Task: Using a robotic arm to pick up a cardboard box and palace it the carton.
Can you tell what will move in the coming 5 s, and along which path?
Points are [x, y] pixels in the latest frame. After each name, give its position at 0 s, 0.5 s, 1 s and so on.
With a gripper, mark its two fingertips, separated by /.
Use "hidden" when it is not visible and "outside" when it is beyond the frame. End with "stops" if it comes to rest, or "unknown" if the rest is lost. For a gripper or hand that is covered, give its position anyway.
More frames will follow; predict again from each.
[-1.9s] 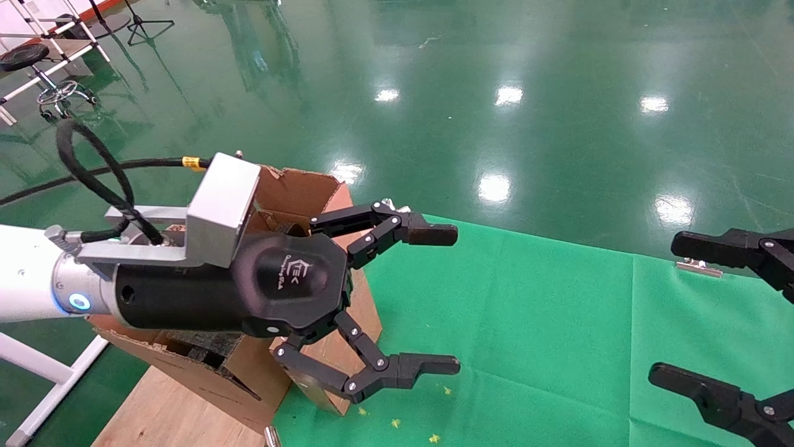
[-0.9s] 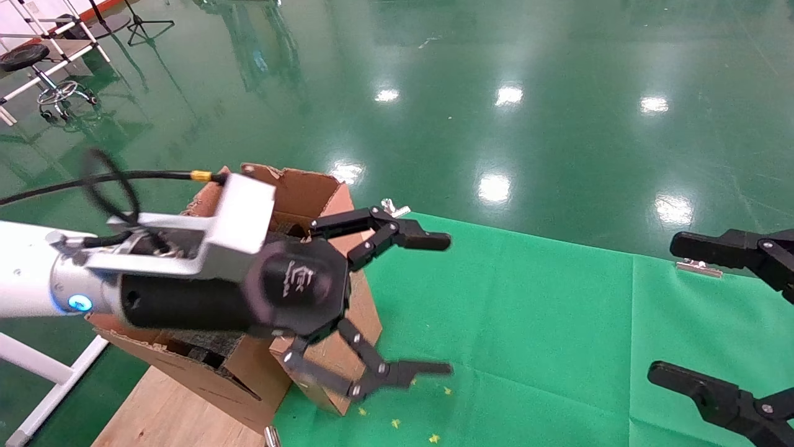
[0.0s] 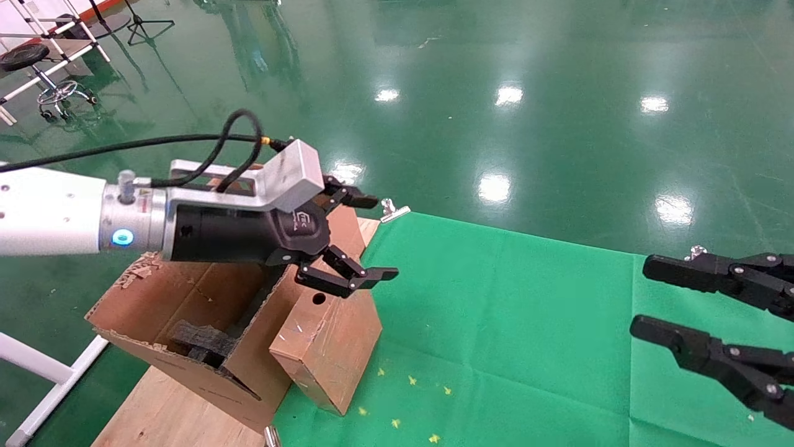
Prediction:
small brown cardboard box: [326, 330] [326, 330] [326, 330] [326, 330] [326, 330] [326, 330] [326, 310] [325, 276] [324, 242] [254, 206] [172, 215]
robot's left gripper: [390, 288]/[381, 225] [352, 279]/[336, 231] [328, 289]/[304, 253] [337, 279]/[308, 249] [342, 289]/[314, 257] [341, 319]/[317, 282] [341, 321]/[318, 283] [342, 316]/[323, 287] [339, 267]/[329, 252] [262, 115]/[253, 107] [175, 175]/[167, 167]
robot's right gripper: [757, 379]/[771, 304] [751, 350]/[756, 324] [751, 340]/[753, 333] [751, 339]/[753, 333] [751, 339]/[753, 333] [751, 339]/[753, 333] [751, 341]/[753, 331] [751, 358]/[760, 317] [763, 393]/[781, 297] [779, 418]/outside [782, 423]/outside

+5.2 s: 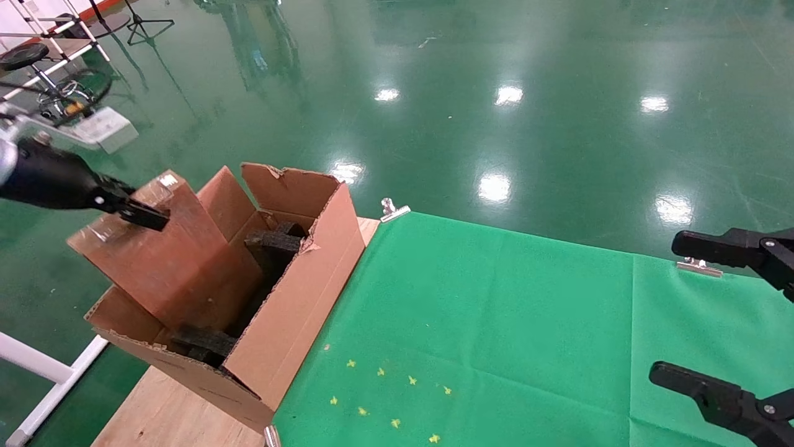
small brown cardboard box: [165, 257] [178, 261] [191, 266] [202, 278] [207, 287] [207, 287] [239, 313] stops
robot's left gripper: [173, 203]/[165, 196] [192, 215]/[184, 210] [190, 230]/[182, 226] [200, 244]/[193, 240] [208, 260]/[200, 256] [210, 262]/[200, 256] [226, 248]/[205, 236] [245, 210]/[215, 192] [271, 206]/[241, 186] [330, 203]/[305, 176] [382, 219]/[363, 179]

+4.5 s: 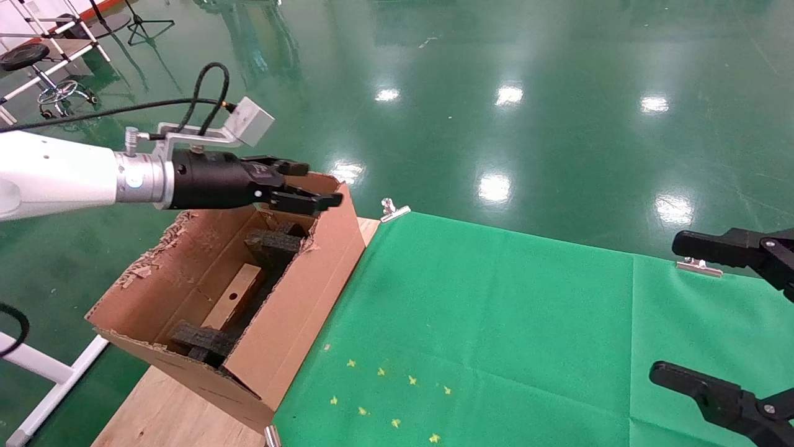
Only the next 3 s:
robot's left gripper: [330, 203]/[305, 176] [382, 219]/[363, 179] [424, 279]/[416, 209] [436, 390]/[444, 270] [435, 383]/[443, 267] [436, 375]/[442, 262] [436, 373]/[442, 261]

